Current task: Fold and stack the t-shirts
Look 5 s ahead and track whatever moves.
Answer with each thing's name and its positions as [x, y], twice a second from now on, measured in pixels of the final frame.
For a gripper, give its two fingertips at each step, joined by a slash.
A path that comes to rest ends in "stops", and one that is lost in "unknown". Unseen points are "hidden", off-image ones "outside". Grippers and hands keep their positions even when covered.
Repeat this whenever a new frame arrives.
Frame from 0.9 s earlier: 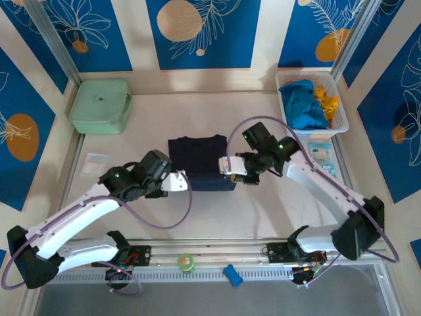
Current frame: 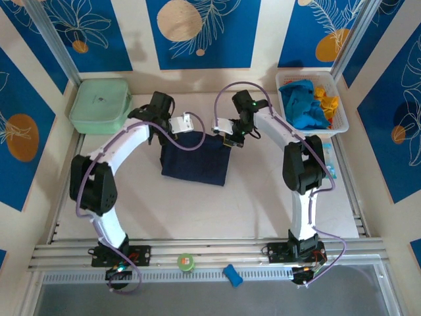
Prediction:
navy t-shirt: [196, 158] [195, 160] [194, 160] [194, 161] [193, 157] [193, 152] [192, 149] [192, 149] [193, 148] [194, 144] [196, 141]
robot's left gripper: [174, 133]/[174, 134] [174, 143]/[174, 144] [170, 153]/[171, 154] [175, 150]/[175, 151] [176, 135]/[176, 136] [167, 129]/[171, 136] [148, 103]/[166, 116] [121, 98]/[146, 104] [144, 149]/[156, 148] [163, 162]/[176, 162] [172, 154]/[179, 154]
robot's right gripper: [227, 143]/[227, 143] [225, 144]/[225, 144] [223, 151]/[223, 151] [222, 147]/[222, 147] [220, 142]/[221, 142] [217, 131]/[223, 123] [218, 104]/[237, 98] [236, 124]/[254, 126] [215, 148]/[229, 148] [216, 152]/[227, 153] [216, 150]/[219, 150]

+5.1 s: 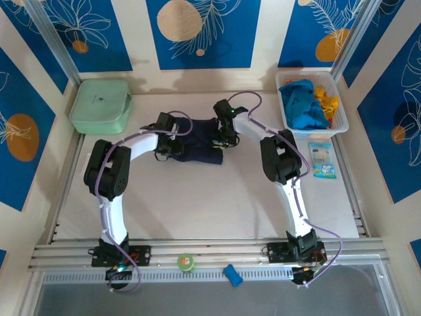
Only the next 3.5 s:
navy t-shirt: [196, 140] [206, 120] [208, 112] stops
robot's left gripper: [174, 152]/[180, 152] [182, 130]/[188, 130] [185, 122]/[191, 122] [184, 121]/[195, 120] [166, 96]/[187, 99] [130, 113]/[156, 119] [124, 159]/[148, 161] [125, 154]/[147, 156]
robot's right gripper: [217, 146]/[219, 147] [226, 123]/[227, 123] [230, 115]/[234, 116] [229, 106]/[238, 109] [229, 82]/[250, 85] [257, 117]/[281, 118] [260, 156]/[282, 154] [262, 153]/[282, 149]

